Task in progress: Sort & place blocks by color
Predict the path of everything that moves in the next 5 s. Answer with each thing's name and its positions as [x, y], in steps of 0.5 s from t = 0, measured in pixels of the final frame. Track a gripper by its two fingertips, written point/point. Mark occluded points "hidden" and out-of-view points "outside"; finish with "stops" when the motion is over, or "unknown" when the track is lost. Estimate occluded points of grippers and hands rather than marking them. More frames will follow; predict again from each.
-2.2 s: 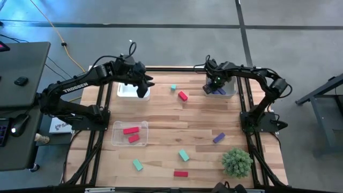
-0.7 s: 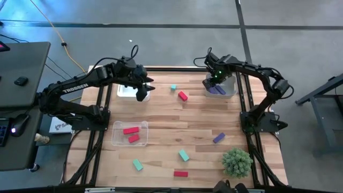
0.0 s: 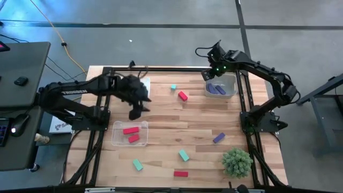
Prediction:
robot's left gripper: [150, 104]/[150, 111] [144, 126]/[140, 133] [140, 146]/[134, 152] [137, 156]/[132, 161] [139, 161]/[133, 166] [140, 163]/[135, 168] [140, 163]/[135, 167] [139, 165]/[137, 167] [139, 165]/[138, 165] stops
robot's right gripper: [207, 76]/[212, 75] [205, 79]/[209, 77] [201, 84]/[205, 82] [199, 87]/[204, 84] [199, 87]/[204, 85] [199, 91]/[204, 88] stops

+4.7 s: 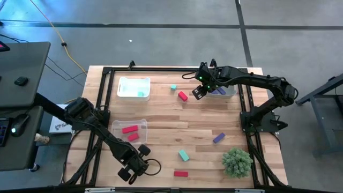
robot's left gripper: [139, 166]/[139, 166] [143, 161]/[143, 161] [154, 150]/[154, 150] [166, 131]/[166, 131] [165, 102]/[165, 102] [158, 83]/[158, 83] [148, 81]/[148, 81] [142, 85]/[142, 85] [138, 89]/[138, 89] [137, 90]/[137, 90] [136, 91]/[136, 91]
robot's right gripper: [199, 92]/[203, 89] [199, 92]/[203, 89] [199, 92]/[203, 89] [201, 91]/[205, 88] [201, 89]/[205, 86] [201, 89]/[205, 86] [201, 90]/[206, 86] [201, 90]/[205, 86] [201, 91]/[205, 88] [199, 95]/[203, 93] [193, 96]/[198, 94]

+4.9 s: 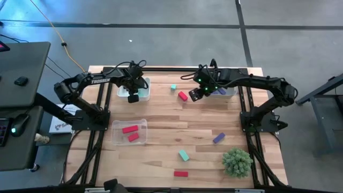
red rectangular block: [183, 96] [183, 96] [183, 96] [183, 96] [183, 96] [183, 96] [181, 96] [177, 97] [174, 98] [167, 95] [160, 92]
robot's left gripper: [136, 91]/[136, 91] [136, 90]/[136, 91] [136, 86]/[137, 90] [135, 82]/[136, 86] [135, 76]/[136, 80] [134, 77]/[136, 80] [134, 77]/[136, 80] [134, 76]/[136, 80] [135, 78]/[137, 81] [137, 81]/[139, 83] [143, 86]/[145, 88]
robot's right gripper: [195, 96]/[199, 94] [192, 97]/[196, 94] [189, 94]/[195, 90] [184, 88]/[190, 85] [183, 94]/[188, 90] [181, 97]/[186, 94] [181, 100]/[186, 97] [183, 100]/[185, 98] [178, 103]/[180, 101] [168, 100]/[170, 97] [163, 97]/[165, 93]

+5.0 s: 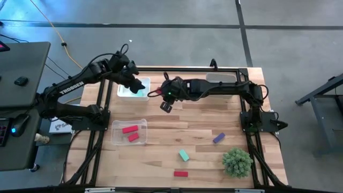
red rectangular block: [160, 92] [157, 93] [154, 95] [152, 96] [152, 94] [152, 92] [151, 90] [145, 99] [138, 113] [132, 123] [126, 131]
robot's left gripper: [143, 86]/[145, 88] [151, 87]/[152, 88] [152, 92]/[153, 93] [153, 92]/[155, 93] [153, 93]/[155, 94] [154, 92]/[154, 92] [154, 92]/[154, 92] [146, 99]/[146, 99] [138, 113]/[138, 113] [129, 127]/[129, 127] [124, 130]/[124, 131]
robot's right gripper: [163, 97]/[165, 93] [160, 98]/[162, 95] [158, 100]/[159, 95] [156, 99]/[157, 95] [155, 96]/[156, 92] [156, 96]/[157, 91] [155, 97]/[157, 90] [159, 100]/[163, 94] [160, 101]/[164, 94] [161, 102]/[164, 96] [164, 107]/[168, 100]

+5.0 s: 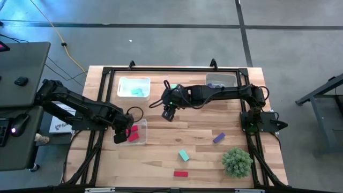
robot's left gripper: [124, 130]/[124, 131] [123, 129]/[123, 130] [123, 127]/[123, 131] [122, 128]/[123, 133] [126, 130]/[127, 135] [127, 137]/[127, 142] [125, 141]/[125, 146] stops
robot's right gripper: [164, 107]/[168, 100] [174, 115]/[178, 109] [177, 128]/[182, 123] [180, 139]/[184, 133] [183, 148]/[187, 142] [183, 152]/[188, 146] [182, 154]/[187, 148] [184, 159]/[189, 154] [182, 160]/[187, 154] [184, 162]/[189, 157] [185, 160]/[187, 157]

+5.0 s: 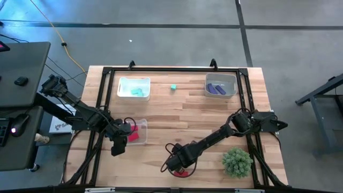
teal rectangular block: hidden hidden hidden hidden [159, 117] [156, 110] [155, 104] [153, 104] [153, 103] [153, 100] [145, 87]
robot's left gripper: [125, 140]/[126, 146] [132, 135]/[134, 140] [145, 127]/[145, 132] [151, 116]/[150, 122] [153, 111]/[152, 116] [151, 105]/[150, 110] [151, 103]/[150, 107] [152, 102]/[151, 107] [151, 104]/[151, 105] [151, 102]/[151, 102] [145, 89]/[145, 89]
robot's right gripper: [185, 160]/[187, 157] [179, 152]/[182, 148] [170, 141]/[172, 137] [165, 129]/[166, 125] [162, 122]/[163, 119] [159, 115]/[159, 112] [157, 111]/[158, 107] [154, 110]/[155, 106] [155, 110]/[155, 106] [154, 108]/[156, 101] [164, 106]/[166, 100]

